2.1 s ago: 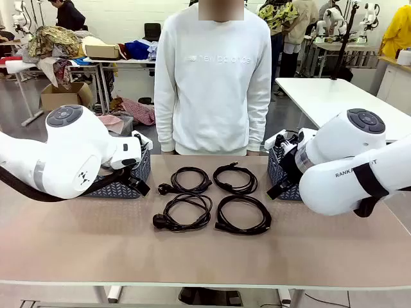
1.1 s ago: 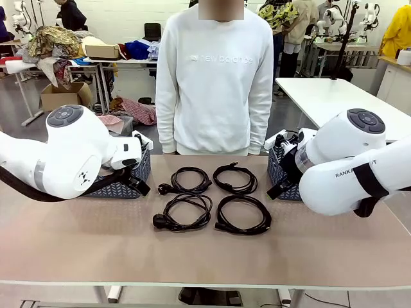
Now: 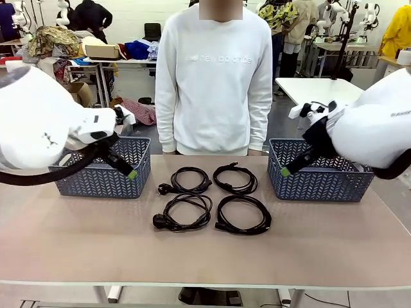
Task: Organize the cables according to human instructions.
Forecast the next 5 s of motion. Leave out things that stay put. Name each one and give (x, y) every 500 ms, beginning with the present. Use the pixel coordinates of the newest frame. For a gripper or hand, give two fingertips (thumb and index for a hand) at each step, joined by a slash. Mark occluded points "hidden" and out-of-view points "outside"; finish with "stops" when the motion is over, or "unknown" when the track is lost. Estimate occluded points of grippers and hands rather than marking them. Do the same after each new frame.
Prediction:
hand on the right: (251, 165)/(255, 172) (250, 166)/(254, 173) outside outside (299, 145)/(310, 150) (304, 140)/(316, 147) (307, 137)/(320, 145) (307, 138)/(320, 146) (308, 139)/(320, 147) (308, 139)/(320, 148) outside
robot's left gripper: (133, 175)/(116, 161) (114, 164)/(102, 152) (109, 155)/(98, 145) stops
robot's right gripper: (301, 162)/(284, 173) (314, 150)/(300, 158) (318, 147)/(305, 152) (318, 147)/(305, 153) (319, 147)/(306, 153) (319, 147)/(306, 154) (319, 148)/(306, 154) (319, 148)/(306, 154) (308, 152)/(295, 162) (290, 170)/(282, 186) (277, 188)/(274, 207)

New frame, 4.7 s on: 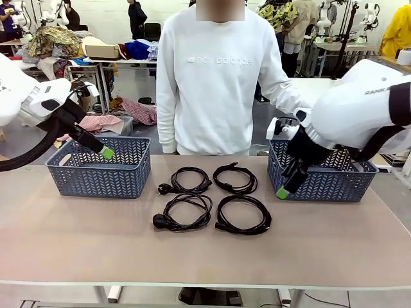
robot's right gripper: (284, 180)/(279, 197) (277, 189)/(274, 207) (277, 188)/(274, 206) (264, 203)/(263, 223) (252, 212)/(255, 234) (250, 220)/(254, 242) (247, 227)/(251, 249) (246, 228)/(250, 250) (247, 228)/(250, 249) (246, 232)/(248, 248) (247, 238)/(247, 245)

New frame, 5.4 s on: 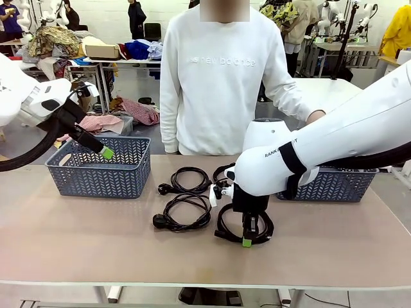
coiled black cable: (244, 224) (251, 216) (257, 208) (274, 177) (293, 162) (313, 146) (315, 144) (314, 145) (315, 148) (315, 148) (313, 160)
hand on the right: (311, 141)/(322, 150) (311, 130)/(322, 138) (310, 119)/(322, 127) outside outside outside outside outside outside outside outside
robot's right gripper: (247, 243)/(247, 244) (247, 241)/(247, 244) (257, 225)/(256, 228) (277, 191)/(277, 193) (307, 162)/(307, 164) (321, 154)/(321, 156) (319, 154)/(320, 156) (315, 156)/(315, 158) (320, 160)/(320, 162) (318, 158)/(318, 160) (315, 156)/(317, 163)

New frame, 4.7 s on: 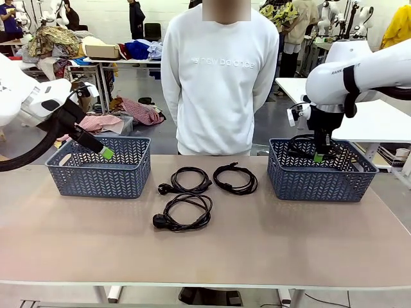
coiled black cable: (314, 148) (312, 168) (311, 176) stops
hand on the left: outside outside outside outside outside outside outside outside (180, 160)/(177, 167) (149, 156)/(142, 162) (109, 128)/(98, 136)
robot's right gripper: (317, 158)/(317, 161) (315, 154)/(317, 164) (316, 150)/(320, 163) (319, 150)/(322, 162) (313, 145)/(313, 157) (300, 157)/(295, 172) (284, 169)/(279, 188) (282, 172)/(278, 191) stops

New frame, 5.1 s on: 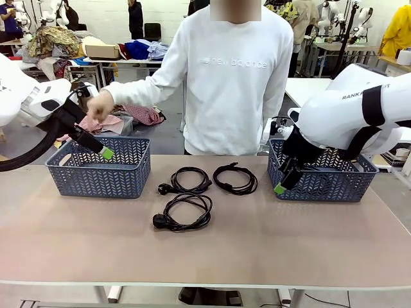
hand on the left: (101, 121)/(89, 130) (116, 146)/(106, 155) (118, 145)/(107, 154) (117, 143)/(107, 156) (116, 145)/(107, 158) stops
robot's left gripper: (109, 155)/(98, 145) (109, 155)/(98, 145) (109, 155)/(98, 145) (126, 166)/(118, 153) (145, 187)/(144, 168) (150, 197)/(151, 177) (149, 196)/(150, 176) (155, 206)/(157, 186) (167, 223)/(173, 202) (174, 227)/(182, 206) (178, 231)/(185, 210)

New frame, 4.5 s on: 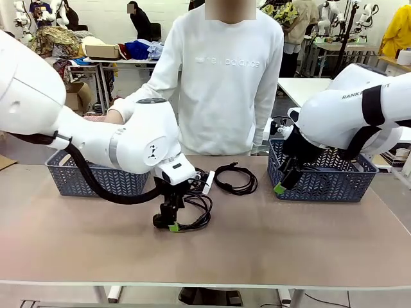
black power cord with round plug: (184, 213) (184, 213) (184, 213) (184, 213) (184, 213) (184, 213) (185, 215) (185, 204) (182, 172) (168, 148) (157, 141)
robot's left gripper: (174, 227)/(182, 206) (178, 231)/(185, 210) (178, 236)/(185, 216) (179, 239)/(187, 219) (181, 241)/(187, 222) (184, 237)/(187, 227) (185, 231)/(185, 230) (185, 230)/(186, 227) (188, 196)/(189, 192) (169, 159)/(170, 155) (157, 153)/(157, 150)

